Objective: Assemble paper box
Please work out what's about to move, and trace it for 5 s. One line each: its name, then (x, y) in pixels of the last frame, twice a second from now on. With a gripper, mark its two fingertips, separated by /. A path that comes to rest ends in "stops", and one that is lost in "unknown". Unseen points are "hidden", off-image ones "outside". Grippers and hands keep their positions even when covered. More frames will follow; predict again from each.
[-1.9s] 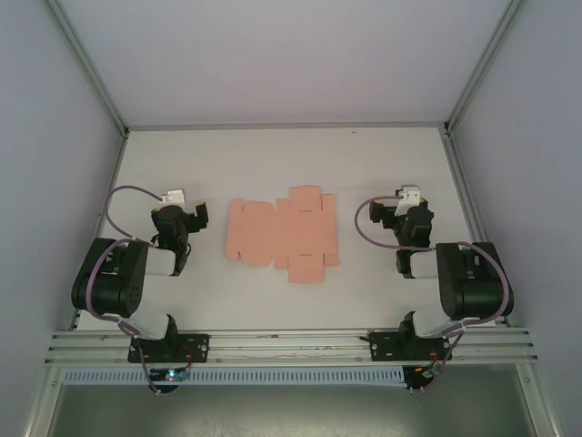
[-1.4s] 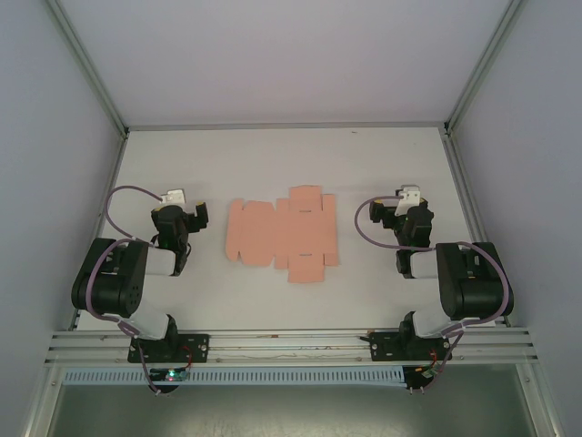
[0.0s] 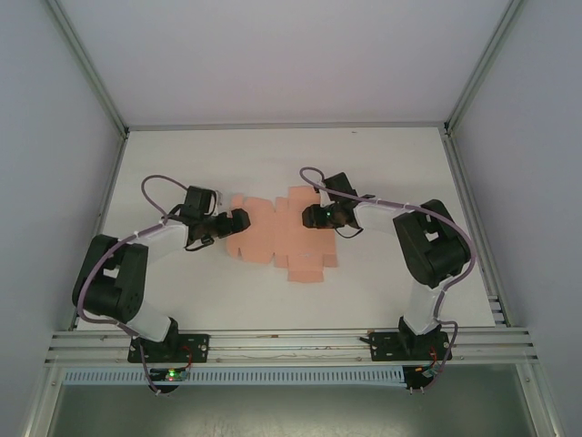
salmon-pink paper box: (283, 233) (284, 225) (285, 214) (286, 196) (286, 196) (282, 207) (282, 227) (288, 236) stops
robot's left gripper: (218, 229)/(243, 218) (242, 222)/(247, 220) (248, 199)/(249, 199) (245, 189)/(245, 189) (240, 190)/(241, 190) (215, 207)/(235, 197) (207, 219)/(234, 206) (232, 192)/(256, 182) (262, 193)/(276, 188) (261, 201)/(275, 196) (270, 198)/(274, 195)
robot's right gripper: (304, 218)/(314, 218) (303, 217)/(313, 217) (319, 198)/(334, 199) (325, 204)/(332, 204) (329, 206)/(332, 206) (326, 210)/(327, 210) (317, 212)/(318, 212) (308, 202)/(308, 202) stops

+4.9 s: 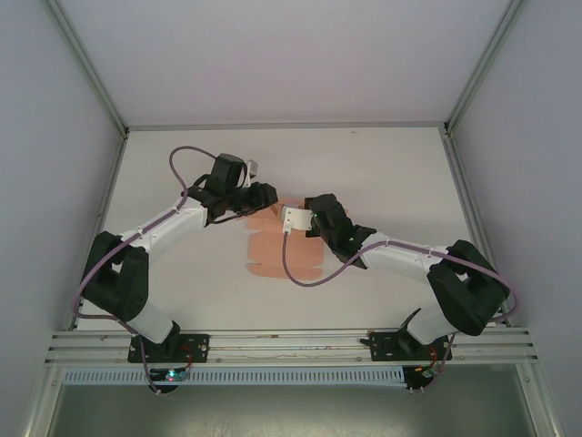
robot's left gripper: (268, 199)/(275, 194) (273, 196)/(274, 194) (233, 207)/(258, 193) (208, 234)/(231, 219) (228, 222)/(246, 213) (248, 222)/(261, 218) (254, 216)/(258, 215) (256, 219)/(257, 218) (223, 218)/(249, 214) (205, 208)/(233, 196) (220, 202)/(241, 192)

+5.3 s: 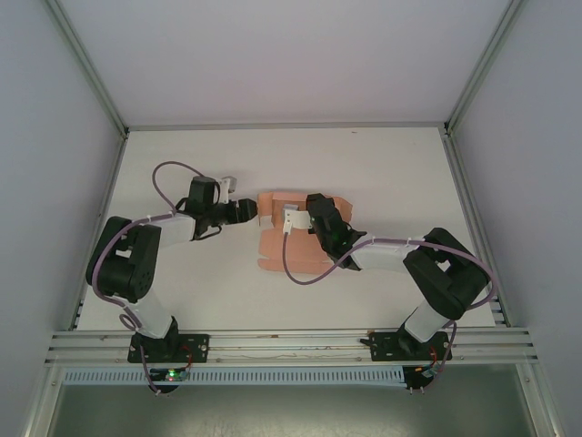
robot's left gripper: (239, 208)/(254, 203) (231, 196)/(247, 193) (259, 216)/(268, 218) (262, 218)/(272, 221) (228, 201)/(252, 203) (254, 207)/(266, 210) (267, 213)/(275, 217) (270, 212)/(279, 214) (272, 206)/(280, 208) (273, 199)/(274, 199) (266, 199)/(268, 199)

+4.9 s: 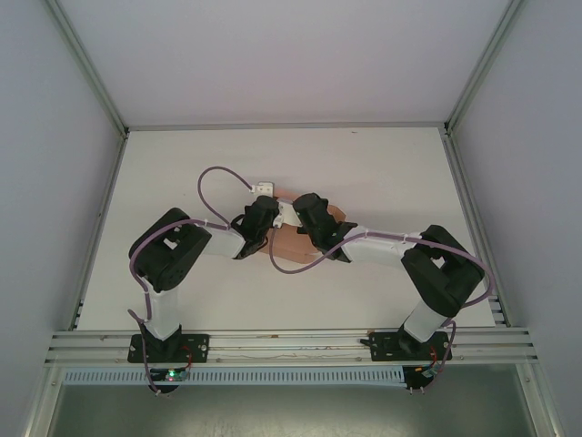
salmon-pink paper box: (292, 227) (292, 227) (290, 226) (286, 223) (286, 225) (284, 223) (285, 217) stops
robot's left gripper: (266, 199)/(268, 199) (257, 199)/(272, 198) (266, 196)/(266, 196) (260, 191)/(261, 191) (262, 195)/(263, 195) (259, 198)/(260, 198) (256, 197)/(257, 197) (252, 194)/(253, 193) stops
robot's right gripper: (303, 201)/(303, 200) (304, 201)/(304, 200) (303, 206)/(307, 196) (321, 198)/(346, 170) (320, 196)/(345, 171) (307, 187)/(332, 164) (298, 171)/(332, 160) (322, 182)/(354, 167) (330, 209)/(359, 195) (313, 201)/(339, 184) (299, 197)/(327, 180)

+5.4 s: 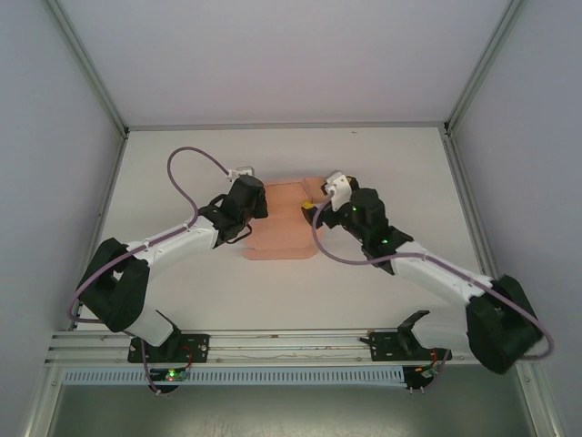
salmon-pink paper box: (284, 218) (284, 219) (282, 221) (280, 222) (282, 221) (286, 217) (289, 214) (292, 211) (295, 208) (282, 219) (271, 237)
robot's left gripper: (252, 194)/(253, 193) (252, 194)/(253, 194) (252, 194)/(253, 194) (251, 195)/(252, 195) (252, 196)/(252, 196) (252, 196)/(253, 196) (254, 194)/(255, 194) (265, 188)/(266, 188) (263, 191)/(264, 191) (262, 189)/(262, 189) (269, 203)/(269, 203)
robot's right gripper: (307, 199)/(335, 181) (358, 184)/(388, 177) (319, 200)/(331, 192) (302, 210)/(311, 199) (298, 210)/(308, 197) (296, 195)/(308, 187) (308, 183)/(309, 183) (325, 176)/(326, 176) (315, 177)/(339, 174) (327, 177)/(355, 172) (359, 194)/(388, 197)

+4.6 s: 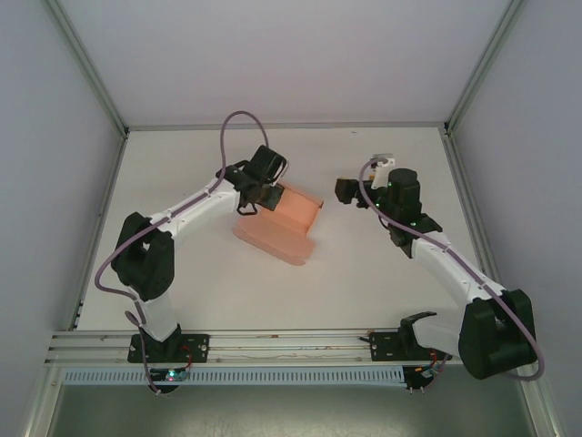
salmon-pink paper box: (279, 221) (269, 240) (278, 238) (285, 236) (285, 236) (285, 236) (285, 236) (277, 227) (276, 216) (268, 205) (278, 193)
robot's left gripper: (265, 189)/(266, 189) (274, 210)/(275, 211) (287, 218)/(287, 219) (289, 212)/(290, 227) (292, 191)/(301, 224) (205, 185)/(241, 186) (180, 224)/(211, 211) (181, 222)/(212, 209) (180, 223)/(211, 210) (214, 212)/(239, 200) (248, 193)/(267, 187)
robot's right gripper: (340, 178)/(368, 176) (362, 195)/(391, 198) (368, 195)/(397, 200) (368, 196)/(395, 202) (351, 203)/(378, 200) (291, 202)/(303, 187) (285, 220)/(293, 208) (291, 219)/(292, 217) (302, 213)/(303, 213) (286, 194)/(286, 194) (275, 201)/(275, 200)

